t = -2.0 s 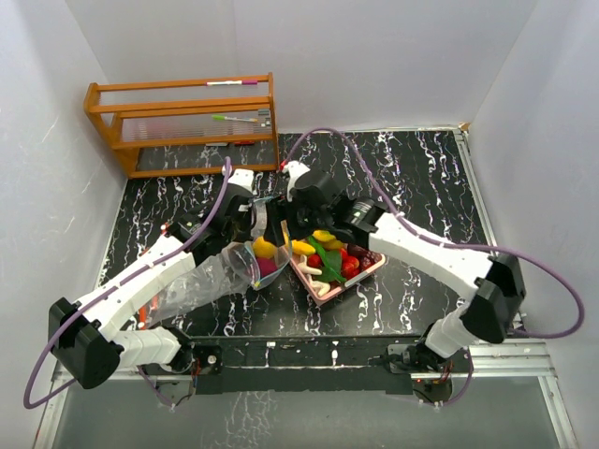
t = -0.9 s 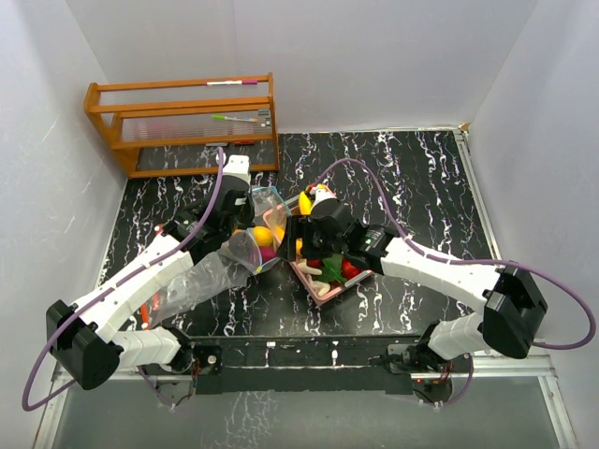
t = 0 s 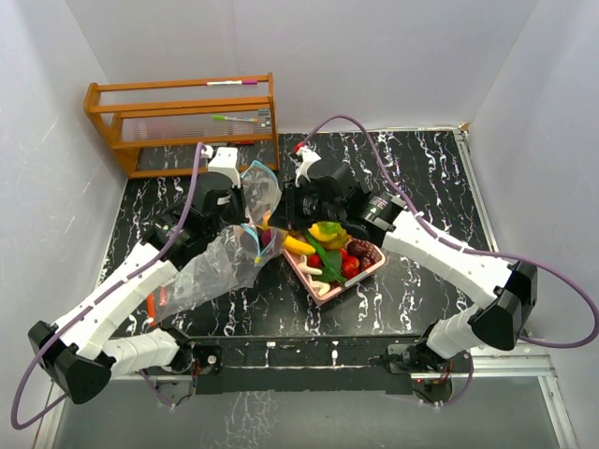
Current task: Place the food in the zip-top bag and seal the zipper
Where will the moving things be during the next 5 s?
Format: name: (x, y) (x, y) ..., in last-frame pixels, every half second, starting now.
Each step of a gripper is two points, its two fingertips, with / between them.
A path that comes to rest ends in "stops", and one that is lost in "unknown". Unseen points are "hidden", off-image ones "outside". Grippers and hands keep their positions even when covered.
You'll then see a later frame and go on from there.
clear bag with blue zipper: (255, 215) (255, 227) (252, 229) (251, 228) (245, 227) (235, 226) (225, 225) (221, 227) stops
yellow lemon: (268, 223) (266, 230) (264, 232) (263, 231) (256, 231) (243, 232) (231, 233) (229, 234) stops
purple sweet potato: (267, 238) (266, 250) (263, 253) (260, 251) (249, 250) (230, 248) (211, 247) (208, 249) (202, 253) (205, 253) (210, 253)
orange fruit: hidden (245, 235) (244, 234) (244, 235) (239, 230) (228, 221) (217, 212) (212, 212) stops
dark plum: hidden (252, 243) (250, 242) (249, 242) (240, 238) (225, 232) (210, 226) (206, 228) stops
robot's left gripper: (244, 200)/(245, 200) (237, 205)/(245, 206) (230, 207)/(239, 208) (227, 211)/(241, 213) (223, 209)/(225, 209) (210, 195)/(211, 195) (192, 188)/(194, 188) (185, 191)/(186, 190) (186, 191)/(188, 190) (191, 191)/(193, 191) (192, 193)/(193, 192)
robot's right gripper: (268, 222)/(271, 222) (274, 245)/(277, 245) (267, 240)/(269, 240) (264, 239)/(266, 238) (263, 231)/(282, 227) (291, 213)/(314, 210) (283, 231)/(305, 234) (270, 225)/(293, 228) (276, 216)/(299, 216) (280, 208)/(303, 203) (283, 214)/(304, 207)

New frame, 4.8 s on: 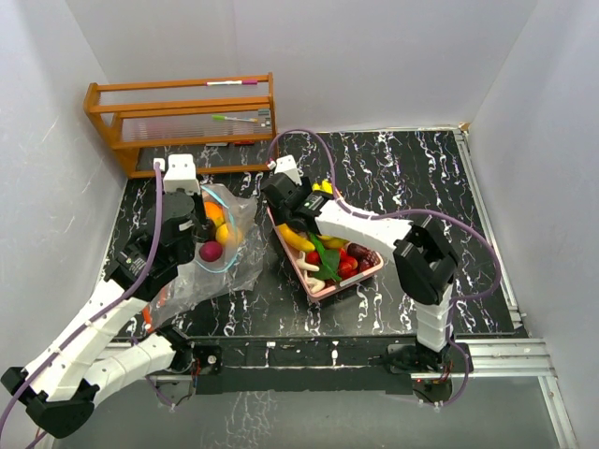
clear bag with blue zipper: (221, 229) (222, 231) (220, 231) (221, 232) (220, 232) (222, 232) (230, 231) (245, 222) (251, 217) stops
brown kiwi: hidden hidden hidden hidden hidden hidden (300, 218) (292, 197) (272, 215) (259, 216) (253, 209)
yellow lemon: (228, 236) (229, 240) (227, 239) (227, 241) (227, 240) (229, 241) (238, 240) (257, 234) (260, 232) (257, 228) (256, 224)
purple sweet potato: (211, 252) (209, 254) (207, 254) (207, 255) (208, 255) (211, 256) (222, 255) (245, 247) (251, 244) (255, 240) (258, 238)
orange fruit: (212, 214) (213, 216) (212, 216) (212, 217) (212, 217) (214, 218) (224, 222) (241, 225) (244, 225) hidden hidden
dark plum: (205, 230) (206, 232) (203, 232) (204, 233) (204, 233) (207, 234) (216, 235) (235, 234) hidden hidden hidden
robot's left gripper: (191, 191)/(193, 191) (191, 192)/(193, 192) (190, 192)/(192, 192) (190, 194)/(192, 194) (190, 194)/(192, 194) (191, 194)/(193, 194) (206, 195)/(208, 195) (229, 191)/(230, 191) stops
robot's right gripper: (283, 212)/(305, 205) (284, 221)/(304, 213) (282, 219)/(306, 213) (286, 219)/(306, 216) (292, 220)/(305, 218) (294, 223)/(308, 219) (295, 213)/(310, 209) (289, 193)/(304, 187) (266, 214)/(277, 207) (256, 220)/(269, 214) (246, 209)/(274, 197)

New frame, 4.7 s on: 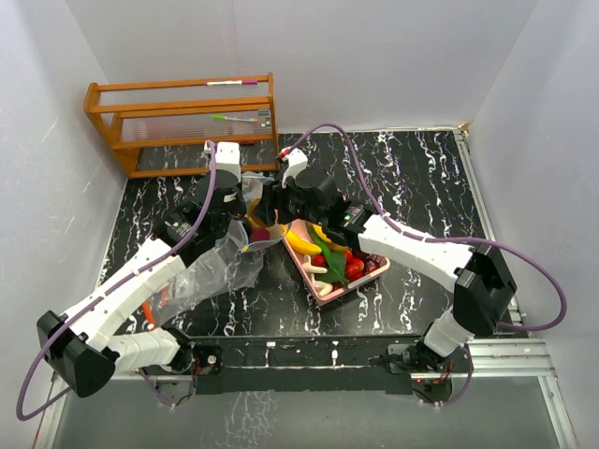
clear bag with blue zipper: (254, 215) (254, 215) (255, 217) (255, 217) (256, 218) (255, 223) (257, 208) (260, 193) stops
brown kiwi: (256, 211) (251, 207) (249, 209) (249, 209) (247, 210) hidden hidden (253, 192) stops
yellow lemon: (256, 224) (256, 224) (259, 227) (259, 226) (260, 224) (260, 216) (263, 206) (267, 196) stops
purple sweet potato: (259, 237) (257, 238) (253, 243) (255, 243) (260, 242) (272, 234) (273, 221) (274, 209) stops
dark plum: hidden hidden hidden hidden hidden (258, 239) hidden hidden hidden hidden (261, 211)
robot's left gripper: (232, 189)/(234, 189) (232, 191)/(233, 191) (234, 191)/(236, 191) (238, 191)/(240, 191) (233, 197)/(247, 199) (208, 206)/(243, 216) (231, 240)/(255, 248) (241, 232)/(270, 238) (252, 241)/(281, 248) (254, 243)/(287, 251) (245, 230)/(280, 234)
robot's right gripper: (254, 210)/(270, 203) (248, 208)/(277, 196) (263, 214)/(292, 202) (268, 232)/(282, 228) (276, 218)/(278, 218) (268, 201)/(271, 201) (268, 181)/(270, 181) (279, 162)/(281, 163) (288, 169)/(290, 171) (284, 169)/(286, 170) (281, 167)/(283, 168)

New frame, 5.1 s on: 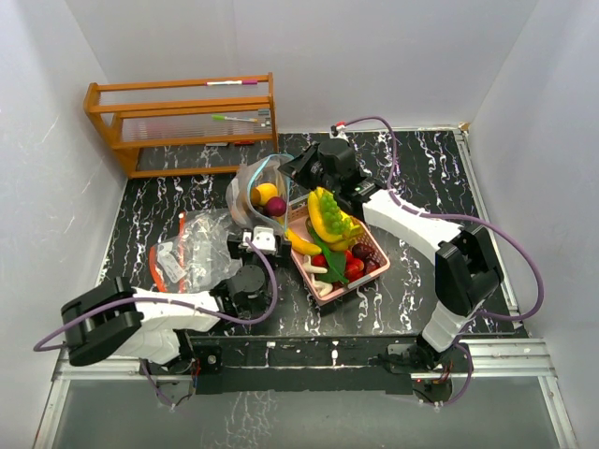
clear bag with blue zipper: (259, 193) (257, 195) (266, 197) (276, 200) (279, 197) (281, 194) (284, 190) (290, 184) stops
brown kiwi: (255, 196) (254, 200) (259, 199) (265, 198) (269, 193) (272, 188) (276, 185) (282, 182) (283, 181) (284, 181) hidden
yellow lemon: (266, 194) (263, 195) (269, 195) (277, 195) (280, 193) (283, 192) (286, 191) (290, 189) (290, 189) (291, 188) (283, 193)
purple sweet potato: (275, 207) (275, 209) (278, 213) (281, 217) (283, 215) (283, 213) (283, 209) (283, 204) stops
orange fruit: hidden hidden hidden (248, 199) (251, 195) (254, 191) (258, 187) (265, 182) (267, 181) (268, 180) hidden
robot's left gripper: (246, 230)/(281, 234) (242, 231)/(278, 233) (229, 214)/(268, 213) (227, 209)/(265, 210) (242, 242)/(269, 239) (252, 266)/(264, 248) (261, 249)/(261, 227) (265, 214)/(261, 194) (267, 218)/(263, 198) (268, 209)/(263, 194) (268, 200)/(268, 199)
robot's right gripper: (280, 167)/(282, 169) (276, 169)/(278, 171) (285, 178)/(286, 180) (311, 193)/(312, 195) (318, 190)/(319, 191) stops

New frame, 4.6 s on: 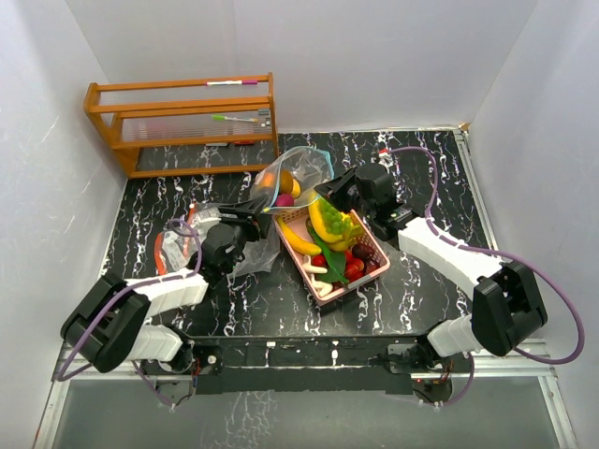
clear bag with blue zipper: (292, 181) (290, 186) (287, 191) (284, 195) (278, 199) (276, 200) (274, 203) stops
brown kiwi: (285, 181) hidden hidden hidden hidden hidden hidden (275, 220) stops
yellow lemon: (291, 188) (281, 195) (270, 201) (263, 207) (261, 211) hidden hidden (262, 221) stops
purple sweet potato: (285, 201) (287, 201) (289, 200) (289, 201) (283, 206) hidden hidden hidden hidden hidden (298, 214)
robot's left gripper: (269, 208)/(265, 195) (265, 197)/(265, 196) (257, 173)/(257, 172) (261, 183)/(262, 183) (259, 190)/(260, 190) (257, 190)/(258, 189) (258, 192)/(258, 192) (240, 195)/(260, 187) (252, 194)/(260, 182) (259, 188)/(264, 173) (264, 178)/(264, 177)
robot's right gripper: (317, 187)/(319, 188) (317, 186)/(319, 188) (320, 187)/(343, 195) (314, 205)/(330, 190) (261, 223)/(270, 199) (253, 213)/(263, 183) (261, 198)/(262, 195) (265, 204)/(266, 201) (269, 191)/(270, 188) stops

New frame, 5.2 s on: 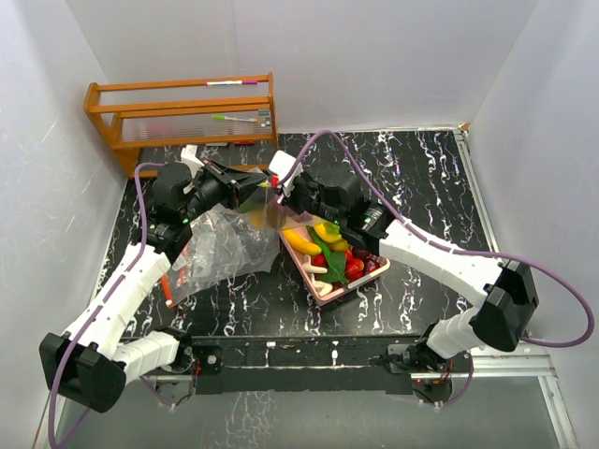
clear bag with blue zipper: (277, 205) (279, 208) (281, 214) (284, 222) (285, 225) (287, 226) (288, 228) (289, 230) (291, 231) (292, 232) (297, 235)
brown kiwi: (275, 216) (278, 220) (283, 227) (287, 235) (288, 237) (289, 239) (290, 240) (292, 242) (293, 243) (293, 245) (295, 252)
yellow lemon: (259, 218) (264, 222) (269, 229) (274, 239) (276, 242) (277, 243) (277, 244) (279, 246) (280, 247) (282, 250) (284, 255)
purple sweet potato: (298, 214) (300, 218) (302, 220) (303, 223) (303, 225) (304, 226) (306, 227) (308, 228) (309, 229) (310, 231) (311, 240)
dark plum: hidden (265, 198) (266, 204) (269, 214) (270, 216) (271, 218) (272, 219) (273, 220) (275, 220) (277, 220) (282, 224)
green fruit: (248, 202) (250, 205) (252, 213) (254, 225) (255, 228) (256, 229) (257, 230) (258, 232) stops
robot's left gripper: (265, 176)/(265, 174) (258, 184)/(265, 171) (222, 186)/(252, 194) (245, 181)/(266, 210) (256, 178)/(269, 201) (269, 188)/(273, 197) (276, 197)/(277, 198) (277, 197)/(279, 204) (278, 200)/(279, 201) (282, 184)/(282, 186) (284, 200)/(284, 202)
robot's right gripper: (271, 187)/(272, 184) (275, 187)/(276, 185) (275, 193)/(276, 190) (276, 201)/(277, 198) (277, 206)/(278, 203) (278, 207)/(279, 204) (279, 207)/(279, 204) (280, 207)/(280, 204) (279, 208)/(280, 205) (282, 205)/(286, 192) (291, 208)/(302, 172)

